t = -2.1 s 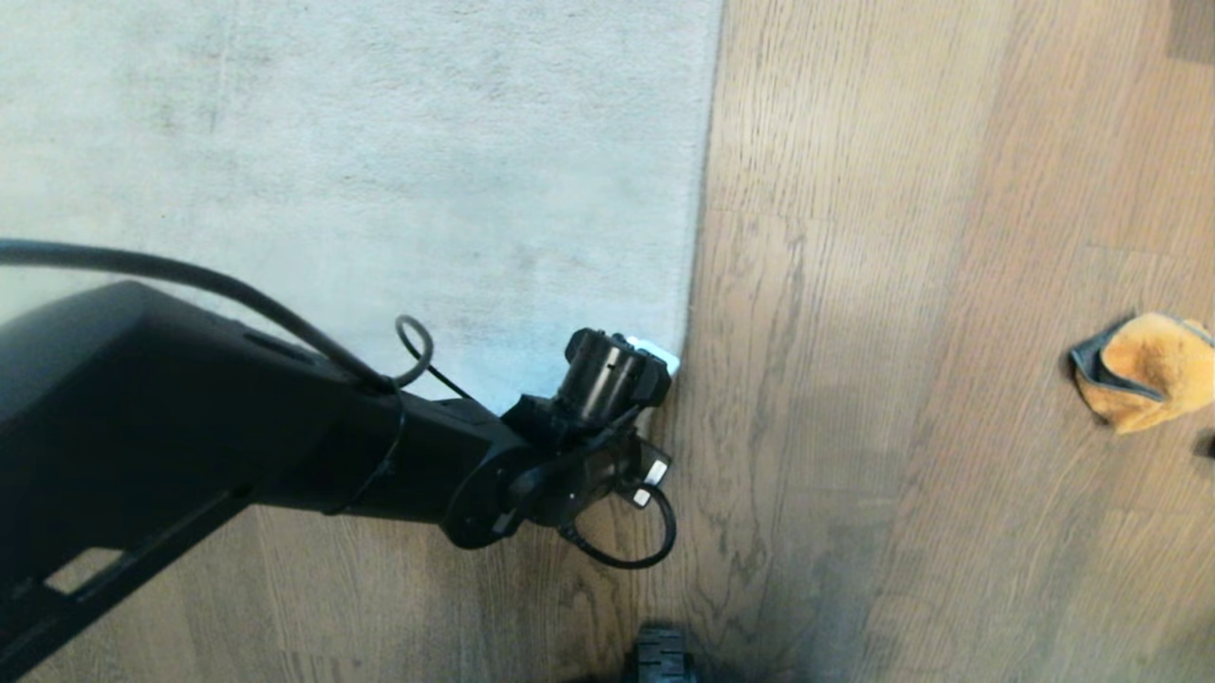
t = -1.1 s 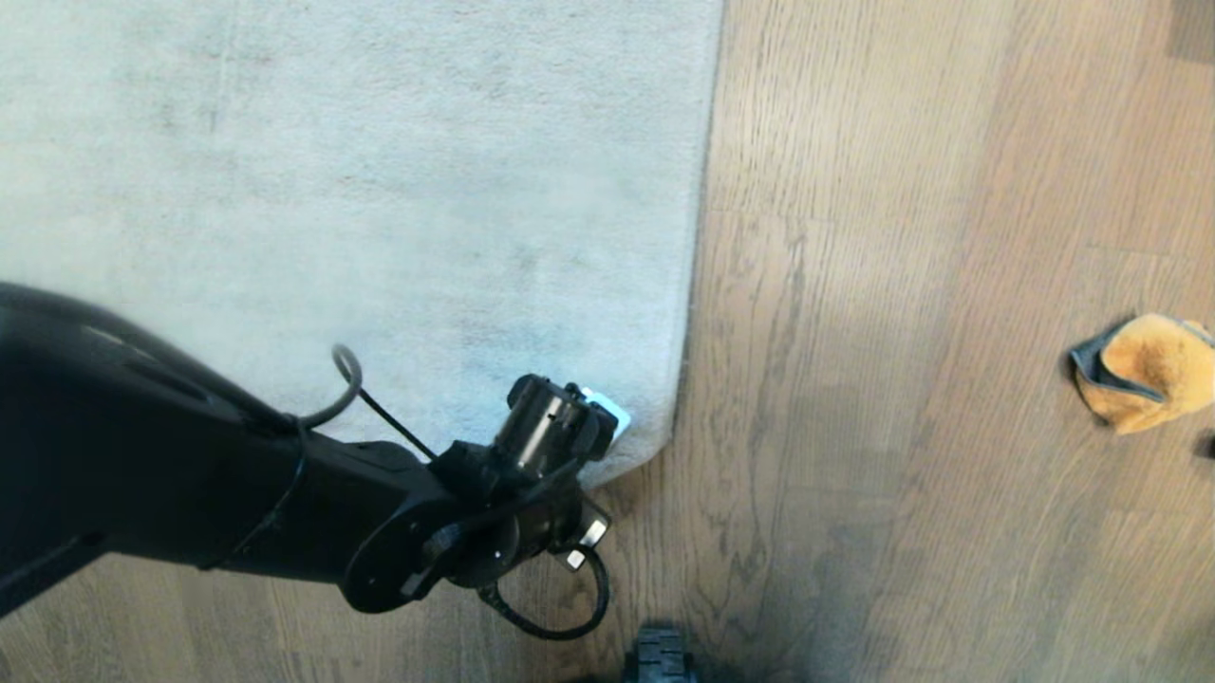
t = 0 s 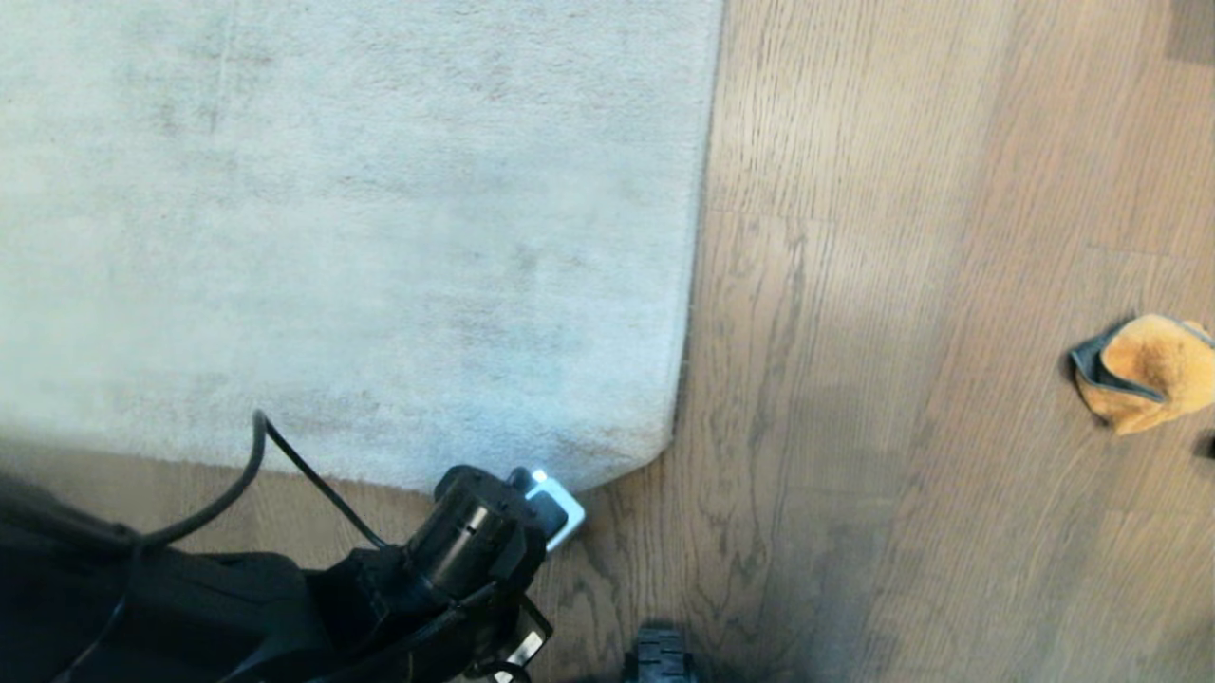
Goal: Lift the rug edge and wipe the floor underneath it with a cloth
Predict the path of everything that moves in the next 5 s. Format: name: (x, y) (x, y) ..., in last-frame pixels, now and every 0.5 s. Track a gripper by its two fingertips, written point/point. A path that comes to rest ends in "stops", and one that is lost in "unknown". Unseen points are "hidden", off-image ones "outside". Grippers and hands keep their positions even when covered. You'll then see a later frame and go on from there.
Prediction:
robot's left gripper: (539, 601)/(540, 603) (541, 584)/(542, 586) (518, 560)/(519, 562) (524, 567)/(525, 570) (538, 535)/(539, 537) (535, 493)/(536, 495) (545, 490)/(546, 492) (551, 499)/(553, 501) (523, 460)/(525, 462) (374, 453)/(377, 454) (206, 601)/(210, 602)

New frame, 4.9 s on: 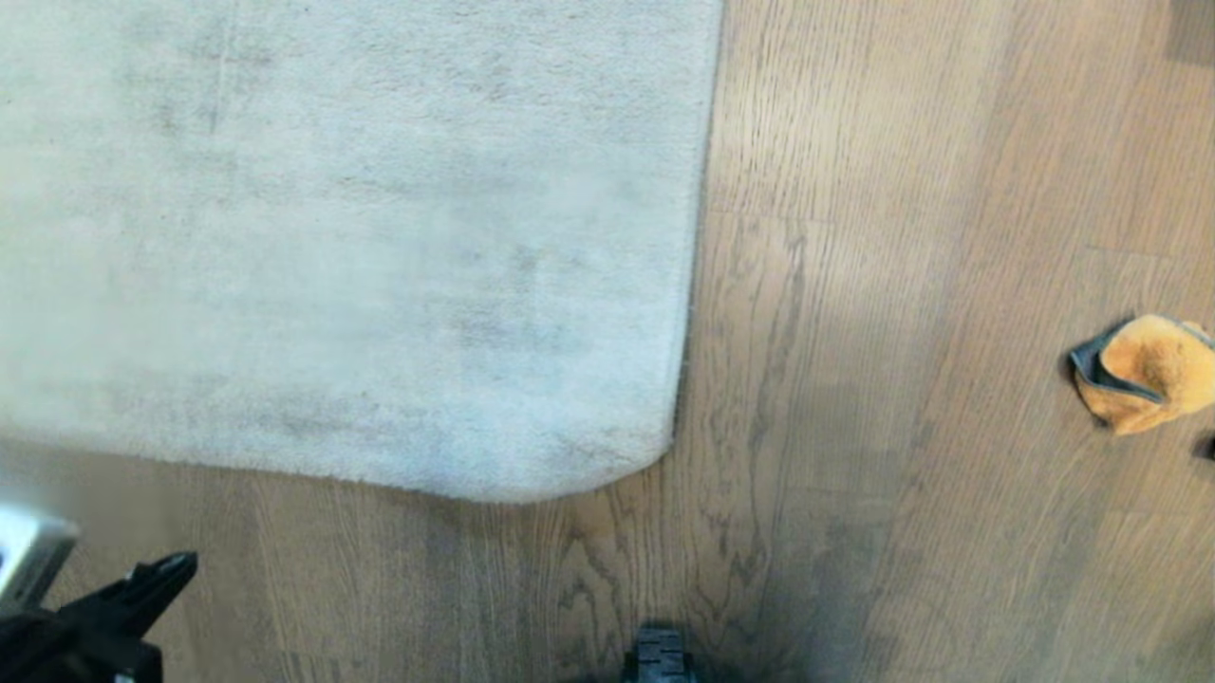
robot's left gripper: (220, 577)/(224, 577) outside outside outside outside stops

